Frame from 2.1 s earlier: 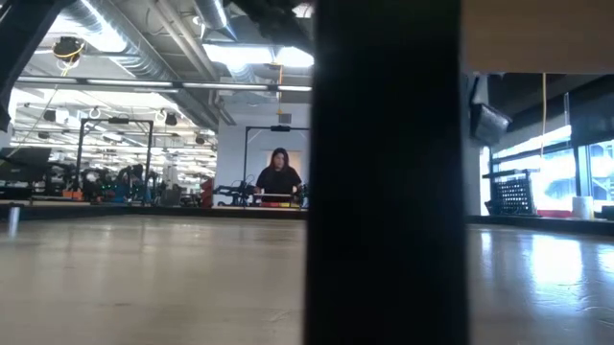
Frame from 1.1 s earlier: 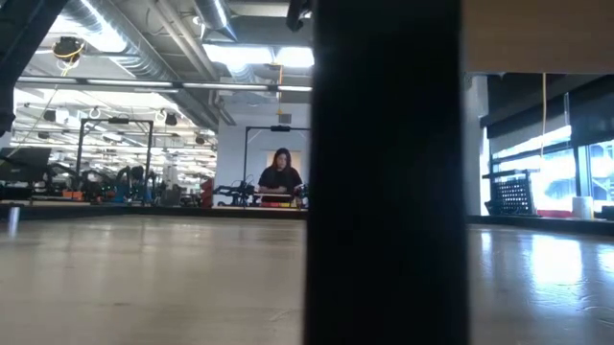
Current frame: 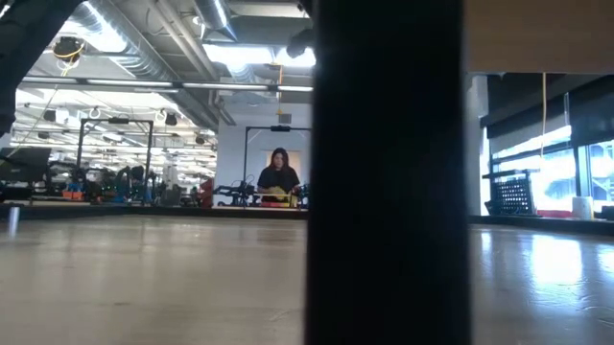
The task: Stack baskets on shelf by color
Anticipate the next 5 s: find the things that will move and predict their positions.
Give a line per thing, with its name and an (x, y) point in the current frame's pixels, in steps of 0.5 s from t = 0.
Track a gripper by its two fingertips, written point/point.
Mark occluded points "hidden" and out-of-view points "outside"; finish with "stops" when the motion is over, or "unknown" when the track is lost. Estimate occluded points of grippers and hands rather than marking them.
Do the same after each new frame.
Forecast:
right gripper: (369, 129)/(393, 129) (369, 129)/(393, 129) (367, 127)/(391, 127) (365, 125)/(389, 125) (365, 123)/(389, 123) (361, 106)/(387, 106) (355, 86)/(384, 86) outside outside outside outside

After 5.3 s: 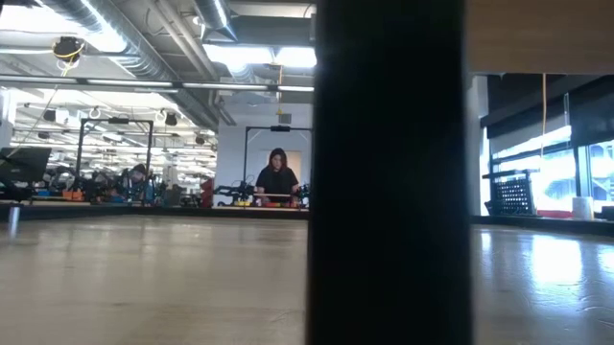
wooden shelf with black metal legs: (416, 149) (416, 149) (416, 149) (417, 149) (415, 149) (415, 149) (415, 149) (415, 149) (415, 149) (405, 147) (394, 145)

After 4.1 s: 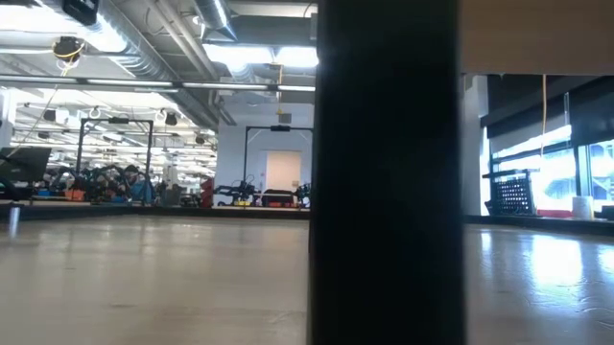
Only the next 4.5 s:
wooden shelf with black metal legs: (414, 149) (403, 147) (392, 145) (381, 143) stops

